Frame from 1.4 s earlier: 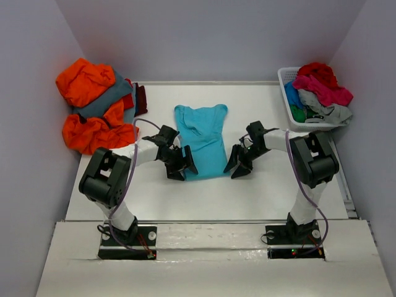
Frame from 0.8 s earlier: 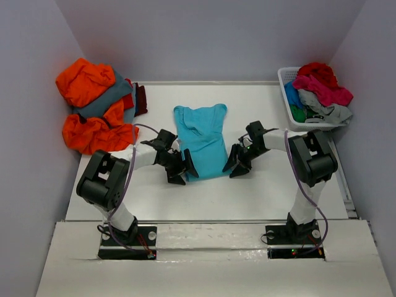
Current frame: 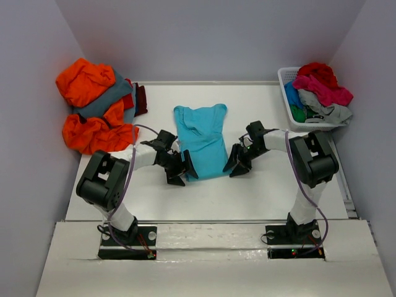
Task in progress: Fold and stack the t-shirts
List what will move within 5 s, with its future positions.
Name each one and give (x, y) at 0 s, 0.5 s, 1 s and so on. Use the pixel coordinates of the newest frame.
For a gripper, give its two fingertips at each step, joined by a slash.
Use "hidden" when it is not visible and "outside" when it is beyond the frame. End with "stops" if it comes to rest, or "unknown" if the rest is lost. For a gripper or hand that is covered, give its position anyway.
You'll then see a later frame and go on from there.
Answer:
robot's left gripper: (185, 184)/(198, 178) (187, 181)/(199, 174) (181, 177)/(194, 170) (181, 177)/(194, 170) (182, 177)/(193, 170) (184, 177)/(193, 171) (189, 178)/(198, 172) (190, 180)/(196, 176) (191, 180)/(193, 179) (192, 180)/(192, 180) (192, 188)/(192, 188)

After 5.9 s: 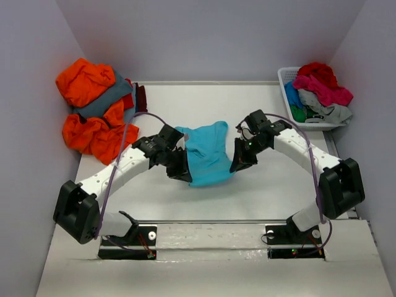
turquoise t-shirt: (206, 153) (204, 149) (202, 139) (201, 129) (200, 125) (198, 124) stops
robot's left gripper: (191, 180)/(191, 180) (187, 158)/(187, 158) (186, 147)/(186, 147) (189, 131)/(189, 131) (186, 124)/(186, 124) (181, 118)/(181, 118) (180, 118)/(180, 118) (176, 121)/(176, 121) (167, 122)/(180, 118) (173, 125)/(187, 121) (180, 126)/(193, 123)
robot's right gripper: (231, 171)/(231, 171) (222, 152)/(222, 152) (218, 137)/(218, 137) (218, 122)/(218, 122) (218, 114)/(218, 114) (214, 108)/(214, 108) (211, 106)/(211, 106) (206, 103)/(209, 104) (205, 106)/(211, 108) (210, 111)/(213, 112) (208, 119)/(209, 119)

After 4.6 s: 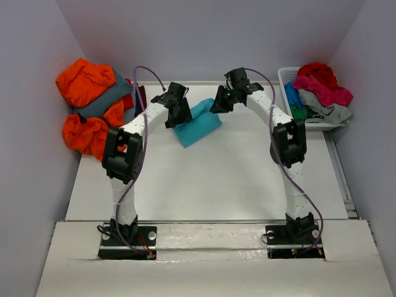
robot's left gripper: (175, 126)/(189, 122) (181, 127)/(194, 123) (183, 128)/(196, 125) (181, 125)/(194, 122) (172, 119)/(185, 116) (168, 111)/(182, 109) (169, 111)/(183, 109) (171, 129)/(185, 127) (177, 119)/(191, 117) (178, 121)/(191, 119) (173, 112)/(186, 109)
robot's right gripper: (210, 111)/(212, 112) (208, 121)/(209, 122) (208, 127)/(209, 127) (211, 135)/(212, 136) (217, 146)/(217, 146) (218, 146)/(218, 146) (216, 137)/(216, 137) (209, 120)/(209, 120) (207, 125)/(208, 125) (208, 132)/(209, 132) (207, 140)/(208, 140)

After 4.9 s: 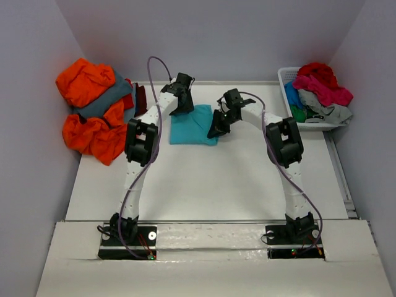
turquoise t-shirt: (194, 125) (196, 140) (196, 140) (196, 140) (196, 140) (196, 140) (196, 140) (196, 140) (198, 139) (202, 137) (205, 140)
robot's left gripper: (174, 114)/(187, 111) (171, 115)/(184, 112) (168, 114)/(181, 111) (167, 112)/(180, 109) (166, 114)/(180, 112) (166, 114)/(180, 112) (166, 115)/(180, 113) (166, 116)/(180, 114) (169, 116)/(183, 114) (171, 116)/(185, 115) (172, 117)/(186, 115)
robot's right gripper: (208, 138)/(209, 138) (202, 156)/(203, 156) (200, 122)/(204, 122) (212, 121)/(218, 123) (212, 129)/(219, 131) (214, 131)/(222, 134) (210, 124)/(217, 128) (212, 129)/(212, 129) (212, 126)/(212, 126) (213, 116)/(213, 116) (218, 124)/(218, 124)

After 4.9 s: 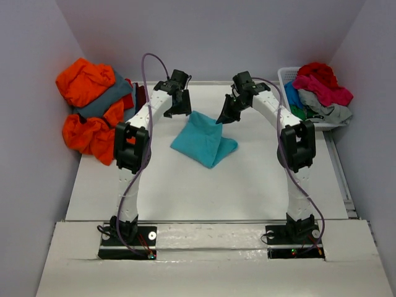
turquoise t-shirt: (204, 140) (208, 141) (210, 148) (211, 152) (211, 152) (211, 152) (211, 152) (211, 153) (210, 147) (208, 136) (206, 132)
robot's left gripper: (172, 117)/(186, 115) (174, 118)/(188, 116) (175, 121)/(189, 119) (180, 122)/(193, 121) (189, 134)/(203, 135) (194, 136)/(209, 137) (196, 149)/(210, 151) (195, 158)/(208, 159) (193, 149)/(207, 149) (190, 134)/(203, 134) (185, 132)/(199, 133)
robot's right gripper: (217, 123)/(217, 124) (220, 123)/(220, 123) (227, 139)/(227, 139) (230, 152)/(233, 153) (229, 149)/(240, 153) (223, 148)/(234, 152) (223, 162)/(234, 166) (223, 167)/(233, 171) (219, 164)/(230, 167) (220, 154)/(231, 156) (217, 142)/(226, 144)

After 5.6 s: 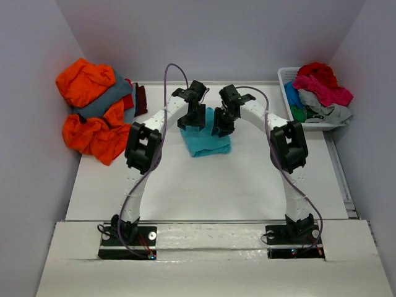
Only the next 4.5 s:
turquoise t-shirt: (205, 132) (206, 133) (206, 133) (206, 134) (205, 134) (205, 136) (204, 138) (200, 143) stops
robot's left gripper: (186, 129)/(200, 130) (194, 143)/(208, 143) (189, 159)/(203, 159) (184, 163)/(198, 163) (182, 145)/(197, 145) (182, 139)/(197, 139) (178, 147)/(192, 148) (172, 152)/(187, 152) (170, 152)/(185, 151) (170, 151)/(184, 148)
robot's right gripper: (212, 135)/(219, 136) (212, 138)/(218, 139) (212, 139)/(218, 140) (211, 139)/(217, 140) (211, 139)/(217, 141) (212, 142)/(218, 144) (212, 143)/(217, 144) (209, 145)/(215, 146) stops

